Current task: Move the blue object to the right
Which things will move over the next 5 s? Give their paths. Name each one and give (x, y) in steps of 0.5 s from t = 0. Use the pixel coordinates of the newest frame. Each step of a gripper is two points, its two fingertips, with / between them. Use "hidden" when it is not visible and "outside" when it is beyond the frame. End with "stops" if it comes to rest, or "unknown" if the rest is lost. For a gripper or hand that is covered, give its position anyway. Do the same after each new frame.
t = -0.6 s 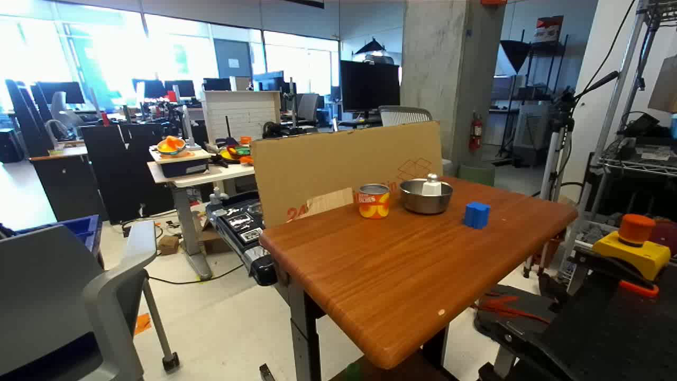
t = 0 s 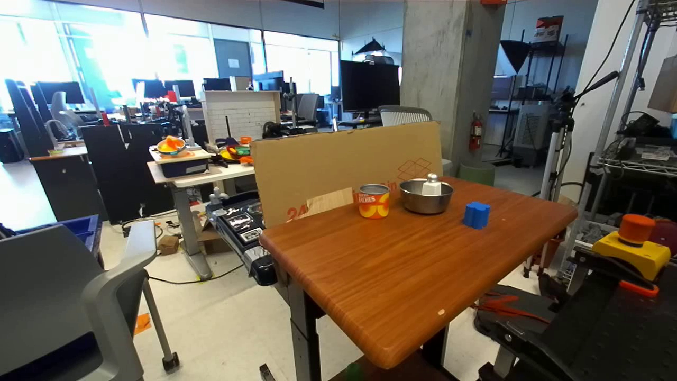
blue block: (476, 215) (476, 215) (476, 215) (476, 215) (476, 215) (479, 213) (489, 206) (521, 150) (526, 163) (530, 182) (531, 191)
gripper: outside (657, 85)/(632, 82) (579, 139)/(546, 145) (529, 176)/(495, 186) (498, 195)/(468, 208) (491, 207)/(470, 219) (499, 203)/(488, 212) (533, 146)/(523, 152) (552, 147)/(543, 153) (541, 182)/(532, 190) (539, 185)/(530, 194)

